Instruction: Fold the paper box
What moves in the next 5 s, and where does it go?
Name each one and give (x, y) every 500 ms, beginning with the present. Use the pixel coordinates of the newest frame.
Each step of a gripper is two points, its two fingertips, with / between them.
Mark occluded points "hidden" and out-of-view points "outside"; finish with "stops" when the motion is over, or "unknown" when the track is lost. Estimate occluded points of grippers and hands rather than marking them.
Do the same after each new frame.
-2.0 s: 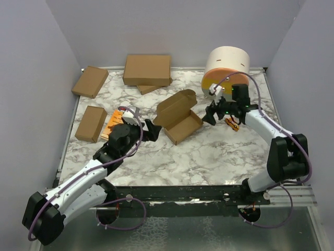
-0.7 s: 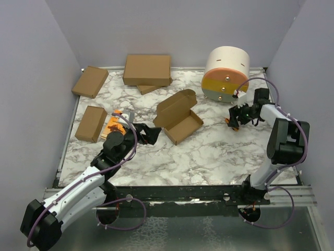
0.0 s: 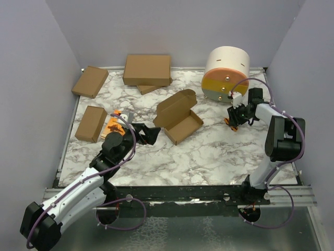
open brown cardboard box: (178, 117) (178, 117) (178, 117) (180, 118) (181, 119) (182, 119) (182, 119) (182, 119) (184, 122) (188, 124) (188, 125)
orange toy car: (231, 124) (229, 122) (197, 111) (192, 119) (187, 127) (183, 133) (183, 133) (183, 133) (182, 134) (187, 137) (187, 137)
robot's left gripper: (145, 124)/(160, 127) (146, 122)/(160, 125) (147, 101)/(161, 103) (146, 109)/(160, 111) (143, 114)/(157, 115) (143, 124)/(155, 126) (149, 126)/(158, 130) (157, 121)/(162, 123) (162, 123)/(162, 123) (166, 126)/(166, 126) (165, 127)/(165, 127)
robot's right gripper: (229, 125)/(234, 122) (228, 123)/(232, 120) (198, 115)/(198, 109) (186, 130)/(184, 124) (187, 135)/(181, 118) (194, 116)/(197, 98) (196, 113)/(200, 99) (201, 113)/(204, 100) (209, 115)/(212, 102) (209, 118)/(213, 104) (208, 112)/(210, 99)

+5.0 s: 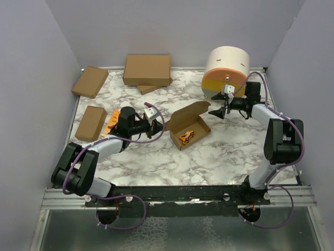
open brown cardboard box: (188, 125) (188, 124) (187, 125) (186, 125) (186, 125) (186, 126) (186, 127) (186, 127) (185, 127) (183, 128) (180, 129)
orange toy car: (187, 137) (186, 136) (185, 136) (185, 137) (185, 138) (184, 138) (183, 139) (182, 137) (180, 134) (179, 134) (175, 134)
robot's left gripper: (165, 127)/(165, 127) (164, 126)/(164, 126) (163, 125)/(163, 125) (140, 115)/(153, 123) (148, 121)/(152, 123) (159, 121)/(163, 125) (164, 120)/(169, 126) (165, 118)/(170, 124) (166, 121)/(170, 127) (164, 121)/(167, 128) (165, 121)/(167, 127)
robot's right gripper: (208, 112)/(211, 99) (204, 108)/(204, 106) (206, 112)/(206, 111) (207, 113)/(207, 112) (207, 113)/(207, 113) (206, 114)/(206, 114) (206, 115)/(206, 114) (205, 116)/(206, 115) (205, 116)/(205, 116) (204, 118)/(204, 117) (202, 118)/(202, 117)

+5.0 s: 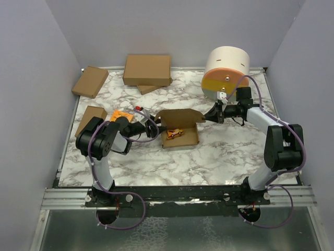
orange toy car: (175, 134) (174, 136) (175, 140) (176, 142) (176, 143) (176, 144) (176, 145) (177, 145) (178, 146) stops
robot's left gripper: (165, 121)/(167, 127) (165, 121)/(168, 126) (167, 123)/(167, 125) stops
robot's right gripper: (201, 118)/(201, 117) (201, 118)/(201, 118) (201, 119)/(201, 118) (201, 120)/(201, 118) (217, 112)/(217, 108) (203, 117)/(204, 115) (200, 123)/(199, 118) (197, 123)/(196, 120) (197, 124)/(196, 119) (196, 121)/(196, 121) (194, 124)/(194, 122)

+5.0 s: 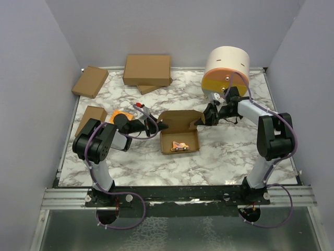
robot's left gripper: (168, 125)/(168, 125) (169, 126)/(169, 126) (169, 126)/(169, 126) (169, 126)/(169, 127) (169, 125)/(169, 128) (156, 121)/(162, 130) (147, 114)/(150, 117) (153, 113)/(156, 116) (159, 114)/(163, 119) (161, 113)/(165, 120) (165, 113)/(168, 119)
robot's right gripper: (194, 123)/(194, 122) (194, 128)/(192, 121) (212, 123)/(212, 107) (199, 126)/(198, 110) (194, 114)/(194, 113) stops

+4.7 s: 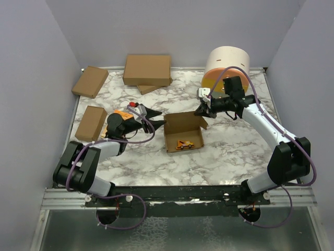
orange toy car: (185, 145) (183, 144) (183, 143) (184, 143) (184, 143) (184, 142) (183, 140) (181, 136) (181, 137) stops
robot's left gripper: (163, 113)/(166, 120) (165, 113)/(166, 117) (162, 114)/(164, 118) (151, 119)/(154, 122) (154, 124)/(156, 126) (149, 106)/(156, 111) (155, 124)/(165, 134) (155, 122)/(164, 131) (159, 122)/(166, 128) (162, 122)/(162, 122) (162, 120)/(162, 120)

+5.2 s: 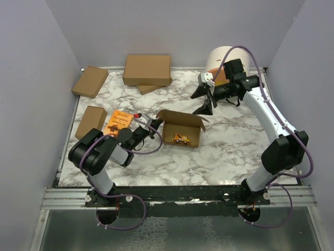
open brown cardboard box: (182, 128) (175, 132) (176, 129) (178, 129) (180, 130) (181, 130) (181, 130) (181, 130) (182, 129) (184, 126) (186, 125)
orange toy car: (181, 139) (174, 141) (174, 140) (174, 139) (174, 140) (175, 141) (175, 142) (175, 143) (179, 141) (186, 138) (190, 136)
robot's left gripper: (162, 119)/(162, 119) (163, 117)/(163, 117) (165, 114)/(165, 114) (167, 113)/(167, 113) (167, 114)/(167, 114) (167, 116)/(167, 116) stops
robot's right gripper: (193, 113)/(191, 98) (185, 108)/(185, 103) (184, 111)/(184, 106) (184, 114)/(184, 112) (182, 120)/(184, 117) (183, 120)/(185, 118) (184, 119)/(184, 119) (183, 119)/(185, 112) (188, 129)/(186, 108) (187, 113)/(189, 104) (186, 111)/(186, 103)

